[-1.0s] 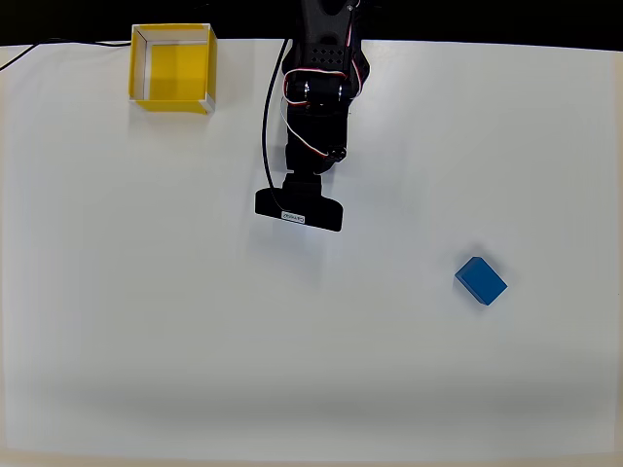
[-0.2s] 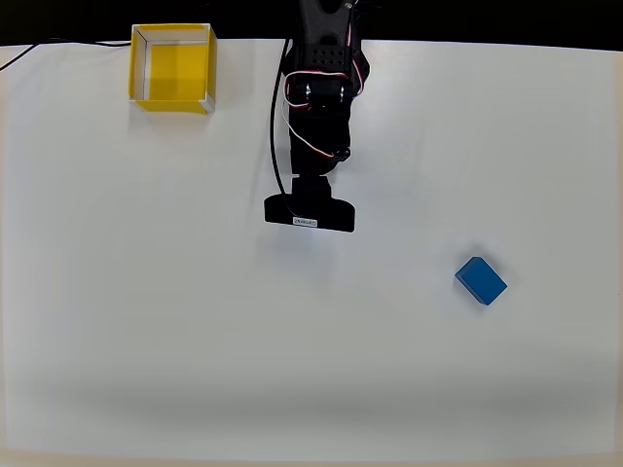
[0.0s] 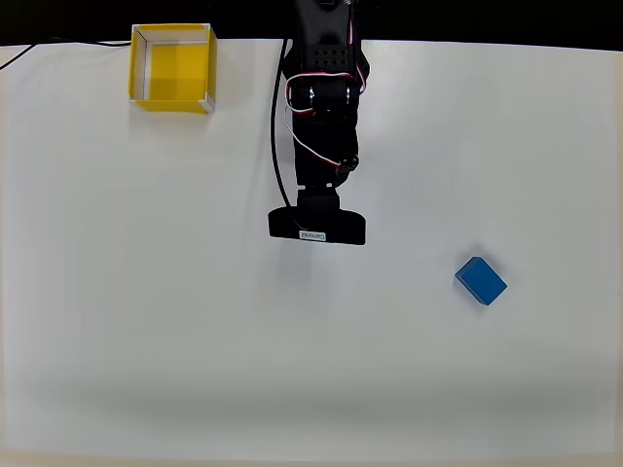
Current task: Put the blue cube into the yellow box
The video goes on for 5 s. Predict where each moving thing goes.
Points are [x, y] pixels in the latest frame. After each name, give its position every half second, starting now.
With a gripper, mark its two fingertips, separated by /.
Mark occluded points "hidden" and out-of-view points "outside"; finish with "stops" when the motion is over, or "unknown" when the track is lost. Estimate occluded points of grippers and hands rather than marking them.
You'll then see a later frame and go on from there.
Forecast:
blue cube: [481, 280] [481, 280] [481, 280] [481, 280] [475, 284] [468, 289] [460, 294] [286, 271] [148, 240] [156, 172] [164, 105]
gripper: [320, 190]/[328, 190] [372, 258]/[417, 249] [427, 296]/[490, 262] [470, 299]/[524, 259] [472, 290]/[522, 254] [469, 291]/[488, 276] [444, 306]/[463, 290] [316, 356]/[345, 349] [98, 180]/[120, 201] [126, 41]/[132, 69] [163, 45]/[167, 71]

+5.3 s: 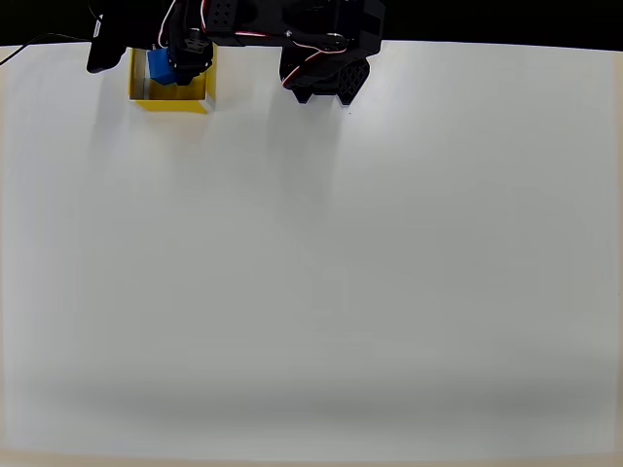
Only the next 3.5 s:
blue cube: [168, 65] [179, 68] [187, 70] stops
gripper: [177, 52]/[179, 77] [182, 52]/[186, 99] [164, 32]/[170, 84] [130, 58]/[146, 108] [232, 201]/[245, 205] [312, 201]/[312, 201] [313, 178]/[313, 178] [313, 174]/[313, 174]

